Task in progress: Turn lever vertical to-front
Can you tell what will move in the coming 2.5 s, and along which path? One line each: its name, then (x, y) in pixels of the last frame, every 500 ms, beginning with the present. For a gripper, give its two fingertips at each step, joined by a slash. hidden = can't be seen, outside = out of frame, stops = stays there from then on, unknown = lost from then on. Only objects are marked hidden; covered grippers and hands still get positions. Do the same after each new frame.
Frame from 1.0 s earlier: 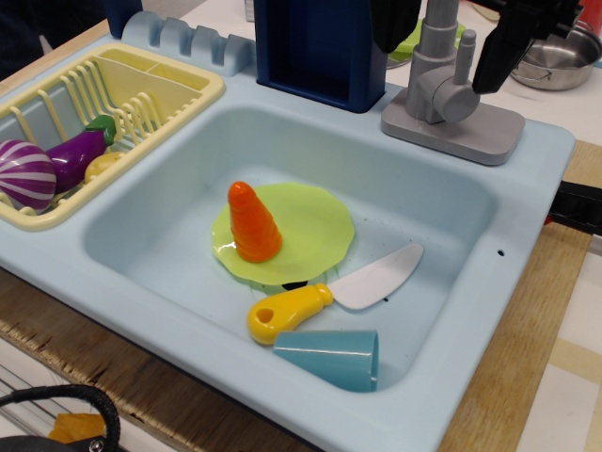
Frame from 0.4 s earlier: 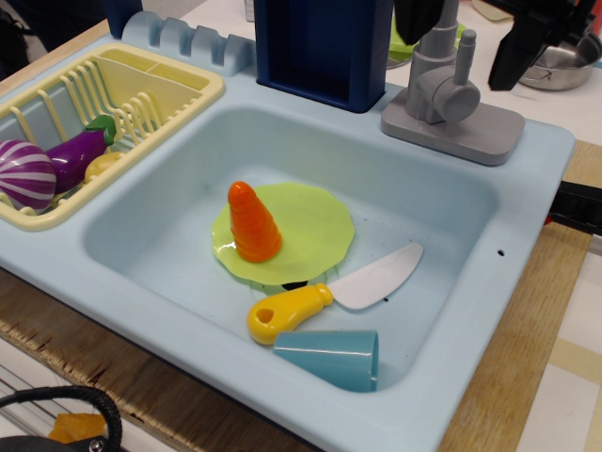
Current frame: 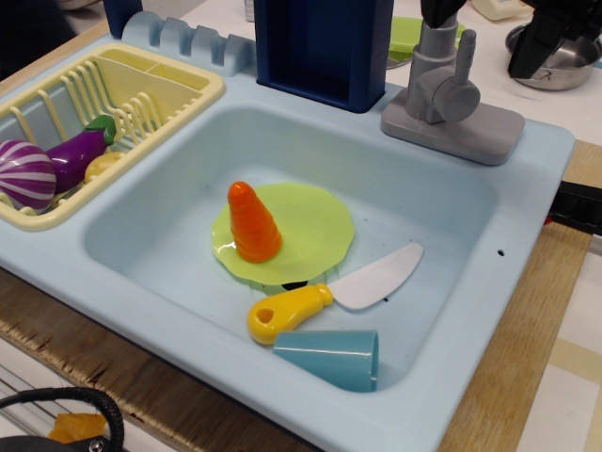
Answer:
grey faucet lever: (458, 87) (458, 87) (458, 87) (453, 92) (446, 99) (442, 103)
black robot gripper: (434, 26)/(517, 77) (448, 40)/(506, 74) (458, 51)/(479, 60) (439, 61)/(457, 68) (392, 86)/(408, 92) (364, 125)/(379, 131)

